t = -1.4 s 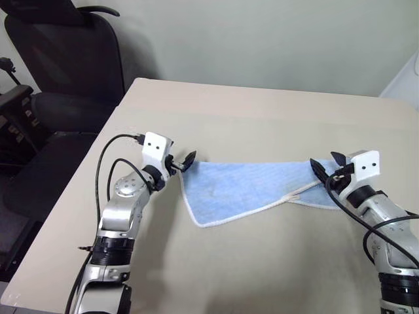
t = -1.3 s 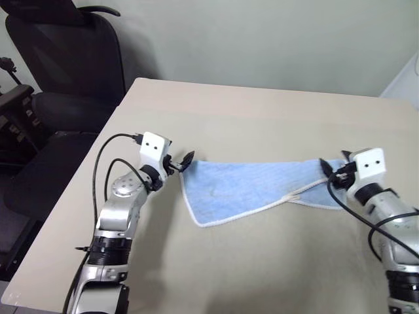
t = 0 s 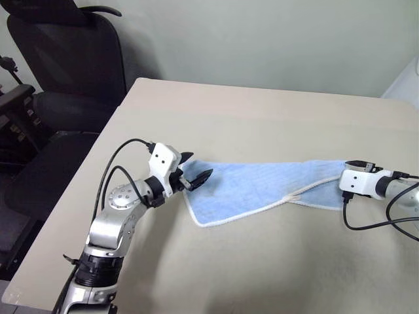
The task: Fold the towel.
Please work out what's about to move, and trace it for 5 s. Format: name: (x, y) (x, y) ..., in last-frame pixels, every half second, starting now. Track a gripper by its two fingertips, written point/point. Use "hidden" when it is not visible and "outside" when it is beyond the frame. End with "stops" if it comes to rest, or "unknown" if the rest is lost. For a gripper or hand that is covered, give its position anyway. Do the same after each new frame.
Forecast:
light blue towel: (255, 187) (255, 187) (255, 187) (255, 187) (256, 187) (259, 185) (265, 180) (267, 149) (275, 105) (271, 168) (262, 178)
left gripper: (194, 153)/(213, 169) (194, 155)/(213, 172) (194, 157)/(212, 174) (196, 181)/(201, 209) (205, 213)/(199, 239) (210, 207)/(205, 220) (209, 167)/(207, 173) (203, 95)/(203, 98) (193, 46)/(194, 48) (193, 165)/(193, 167) (185, 176)/(185, 178)
right gripper: (342, 184)/(345, 162) (339, 181)/(341, 167) (335, 177)/(335, 172) (330, 170)/(331, 168) (331, 172)/(331, 170) (336, 171)/(336, 169) (343, 162)/(344, 160) (362, 138)/(363, 135) (382, 108)/(383, 104) (361, 177)/(362, 173) (347, 170)/(348, 166)

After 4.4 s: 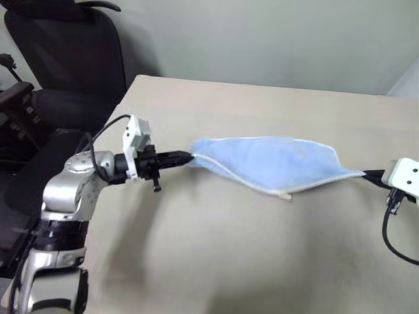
light blue towel: (273, 162) (263, 181) (257, 169) (257, 169) (257, 169) (253, 167) (252, 167) (276, 169) (272, 169) (254, 170) (252, 171)
left gripper: (194, 156)/(194, 158) (187, 184)/(187, 186) (177, 154)/(180, 158) (170, 162)/(185, 174) (174, 135)/(191, 148) (196, 150)/(211, 167) (200, 156)/(214, 173) (199, 160)/(213, 177) (197, 163)/(211, 180) (194, 169)/(209, 184) (194, 182)/(202, 183)
right gripper: (362, 175)/(363, 171) (353, 176)/(353, 173) (332, 152)/(333, 145) (334, 157)/(336, 135) (334, 160)/(338, 166) (319, 181)/(329, 197) (313, 161)/(319, 175) (347, 160)/(350, 164) (323, 166)/(328, 162) (264, 184)/(274, 168) (281, 154)/(283, 156)

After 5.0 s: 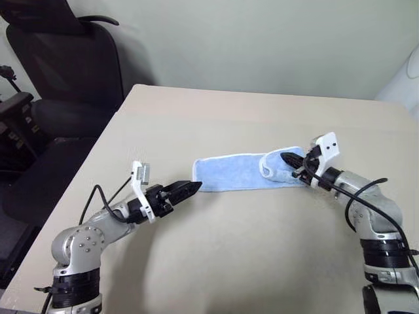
light blue towel: (252, 171) (250, 172) (251, 172) (252, 170) (258, 168) (268, 169) (277, 170) (286, 171) (285, 171) (284, 171) (279, 169)
left gripper: (194, 182)/(202, 183) (219, 188)/(216, 193) (218, 181)/(211, 191) (214, 172)/(212, 176) (214, 154)/(213, 158) (236, 150)/(237, 154) (258, 146)/(260, 150) (266, 143)/(268, 146) (241, 149)/(242, 152) (216, 155)/(216, 158) (204, 155)/(203, 157)
right gripper: (281, 154)/(283, 156) (273, 167)/(275, 169) (272, 171)/(274, 173) (281, 167)/(282, 169) (299, 152)/(300, 154) (307, 149)/(309, 151) (316, 147)/(319, 147) (310, 147)/(313, 146) (306, 155)/(318, 153) (302, 164)/(323, 160) (291, 168)/(309, 167)

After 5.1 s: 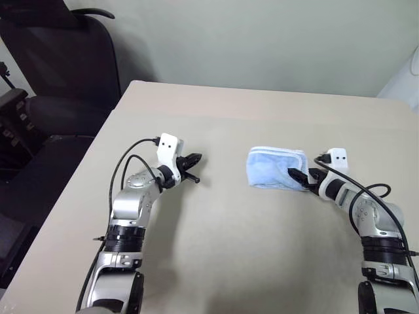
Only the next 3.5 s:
light blue towel: (278, 169) (285, 168) (314, 162) (318, 162) (343, 166) (388, 180) (406, 187) (404, 186)
left gripper: (202, 154)/(201, 156) (204, 157)/(204, 160) (207, 159)/(207, 162) (208, 159)/(208, 161) (214, 159)/(214, 161) (221, 162)/(221, 164) (224, 164)/(224, 166) (224, 165)/(224, 167)
right gripper: (288, 169)/(305, 169) (297, 168)/(300, 170) (325, 162)/(327, 164) (330, 162)/(332, 164) (359, 166)/(361, 168) (399, 179)/(401, 181) (414, 181)/(416, 183) outside

